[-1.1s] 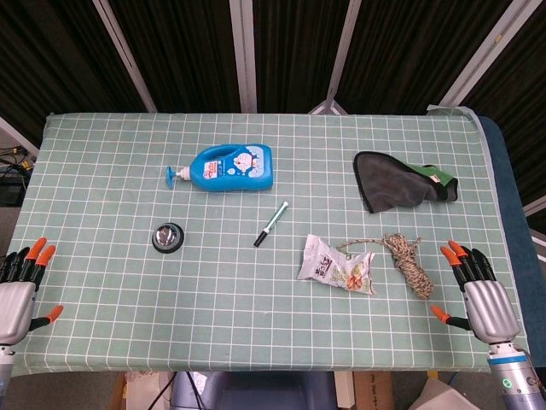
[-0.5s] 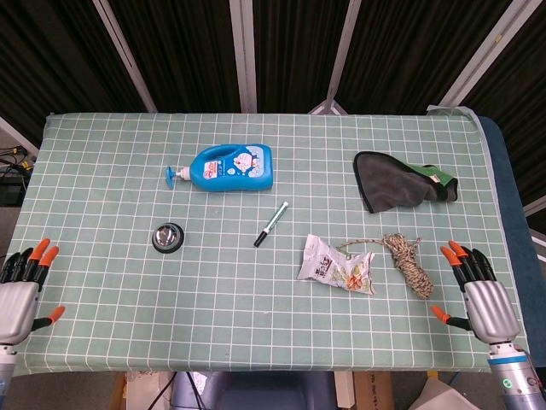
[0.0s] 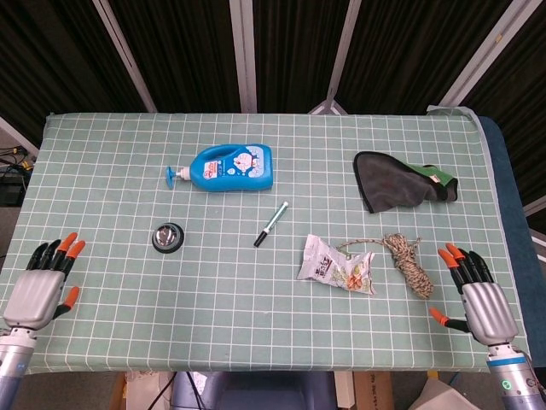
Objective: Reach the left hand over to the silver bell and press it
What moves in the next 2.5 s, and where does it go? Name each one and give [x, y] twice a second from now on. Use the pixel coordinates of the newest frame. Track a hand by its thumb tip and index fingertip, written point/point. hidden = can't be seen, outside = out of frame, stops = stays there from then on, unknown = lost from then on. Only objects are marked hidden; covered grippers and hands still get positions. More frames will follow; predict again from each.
left hand: [77, 288]/[84, 243] [120, 265]/[137, 227] [146, 259]/[164, 224] [148, 260]/[165, 226] [138, 262]/[150, 221] [112, 276]/[115, 219]

